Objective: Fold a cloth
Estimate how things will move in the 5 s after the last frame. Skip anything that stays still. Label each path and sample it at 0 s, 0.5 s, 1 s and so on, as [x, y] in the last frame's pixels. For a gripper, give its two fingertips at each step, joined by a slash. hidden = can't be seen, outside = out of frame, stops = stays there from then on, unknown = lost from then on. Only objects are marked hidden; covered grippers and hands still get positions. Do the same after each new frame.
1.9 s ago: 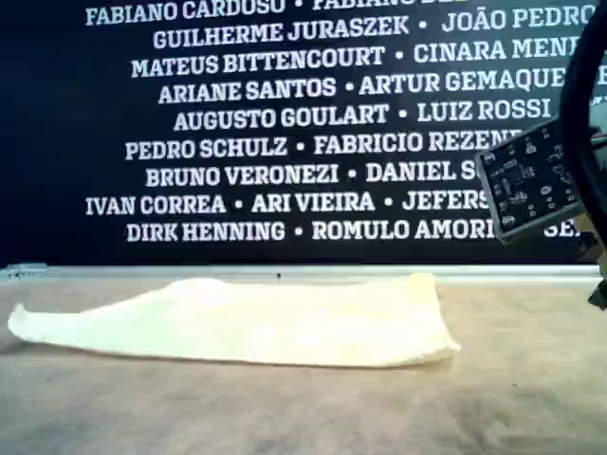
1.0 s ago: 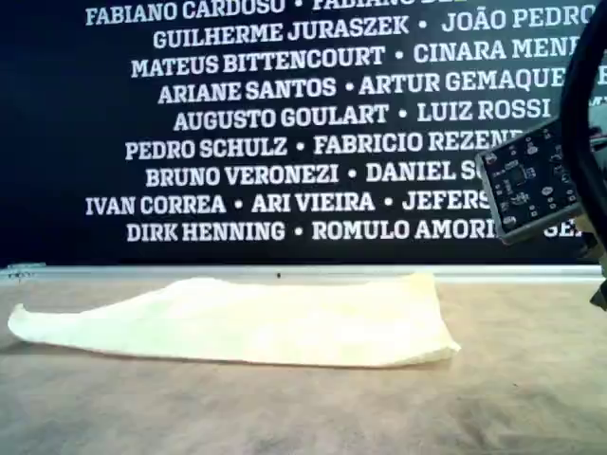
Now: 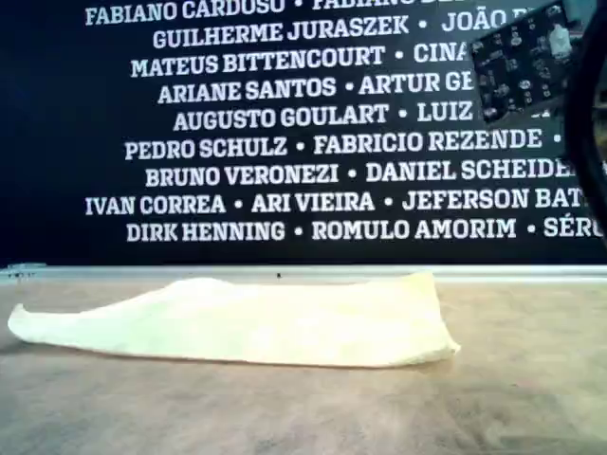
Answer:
pale yellow cloth: [261, 322] [261, 322] [261, 322] [261, 322] [261, 322] [261, 322] [261, 322] [261, 322] [261, 321] [259, 318] [248, 315]
left gripper: outside outside outside [19, 330]/[50, 304] [24, 332]/[55, 307] [31, 335]/[60, 310] [47, 345]/[77, 320] [53, 348]/[74, 328] [53, 348]/[67, 335] [43, 321]/[53, 311] [15, 305]/[19, 297]
right gripper: [581, 195]/[563, 158] [484, 214]/[473, 177] [446, 309]/[429, 275] [445, 360]/[429, 329] [442, 369]/[426, 339] [439, 368]/[422, 337] [437, 367]/[421, 337] [430, 343]/[422, 328] [427, 331]/[422, 323] [433, 344]/[428, 337] [441, 324]/[436, 318]

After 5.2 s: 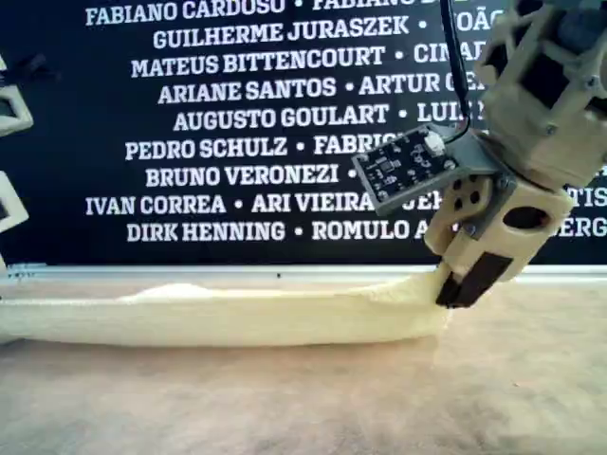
pale yellow cloth: [242, 315] [243, 297] [252, 279] [262, 280] [266, 283] [270, 285] [260, 293] [250, 300] stops
left gripper: [0, 307]/[1, 300] [37, 267]/[40, 259] [103, 233]/[108, 227] [122, 255]/[128, 250] [125, 261]/[131, 256] [129, 267]/[135, 263] [128, 268]/[136, 263] [127, 268]/[137, 263] [117, 271]/[132, 242] outside outside
right gripper: [443, 305]/[438, 299] [426, 254]/[421, 248] [409, 222]/[406, 217] [415, 230]/[411, 226] [416, 237]/[412, 233] [417, 245]/[414, 240] [422, 246]/[410, 237] [427, 247]/[407, 234] [427, 247]/[407, 234] [435, 197]/[418, 179] [445, 134]/[431, 111]

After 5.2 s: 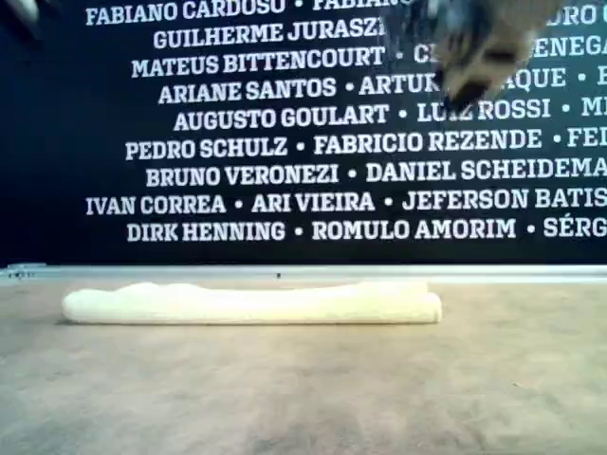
left gripper: outside outside outside outside outside outside [26, 318]/[57, 274] [64, 324]/[90, 281] [79, 324]/[100, 285] [83, 323]/[99, 291] [87, 322]/[97, 297]
right gripper: [449, 109]/[436, 83] outside [492, 129]/[482, 74] [488, 136]/[482, 106] [480, 151]/[474, 127] [465, 225]/[454, 180] [446, 318]/[434, 281] [430, 320]/[418, 280] [423, 326]/[413, 289] [420, 324]/[412, 293] [417, 322]/[411, 297]

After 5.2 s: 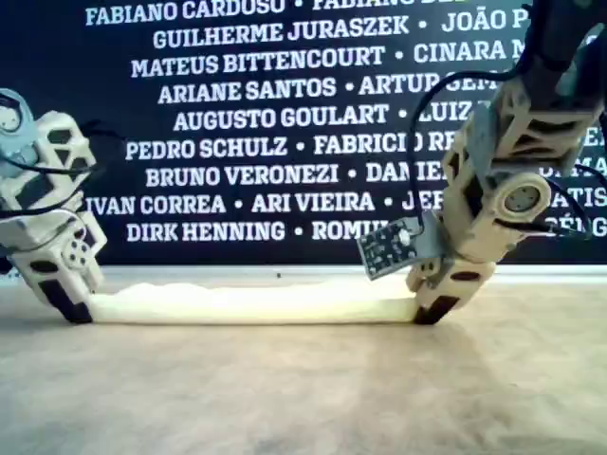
pale yellow cloth: [252, 303] [250, 297] [248, 291] [247, 284] [250, 304] [251, 334] [253, 331] [252, 338] stops
left gripper: [89, 321]/[97, 300] [72, 310]/[78, 290] [54, 298]/[59, 281] [37, 286]/[41, 271] [9, 327]/[15, 309] [0, 348]/[0, 327] outside outside outside outside outside
right gripper: [416, 321]/[411, 299] [421, 306]/[416, 286] [425, 290]/[421, 273] [430, 275]/[427, 260] [449, 292]/[445, 275] [462, 320]/[456, 302] [458, 271]/[446, 242] [484, 230]/[467, 180] [496, 239]/[474, 177] [497, 297]/[472, 234] [491, 344]/[462, 290]

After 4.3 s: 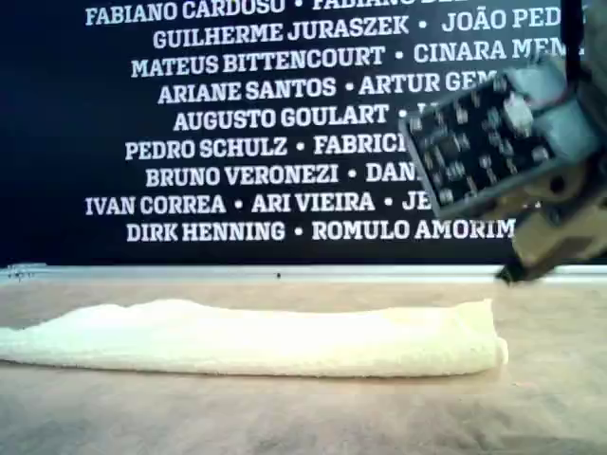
pale yellow cloth: [252, 339] [252, 339] [252, 339] [252, 339] [249, 336] [241, 329] [232, 321] [182, 308] [147, 322] [136, 334] [136, 333]
right gripper: [499, 279]/[476, 212] [493, 326]/[466, 268] [487, 364]/[459, 314] [480, 366]/[461, 325] [445, 349]/[432, 315] [369, 300]/[359, 276] [293, 252]/[285, 237] [157, 230]/[148, 216] [66, 285]/[53, 269] [42, 339]/[28, 315] [80, 260]/[65, 236]

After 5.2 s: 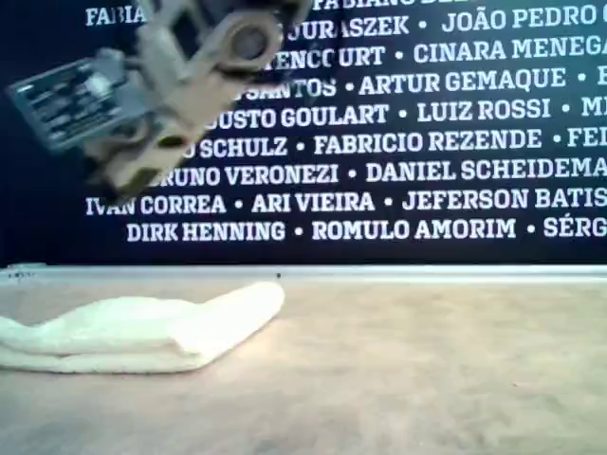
right gripper: [106, 203]/[89, 181] [257, 173]/[248, 163] [422, 93]/[416, 85] [510, 102]/[501, 94] [506, 173]/[499, 162] [596, 184]/[590, 173] outside outside outside outside outside

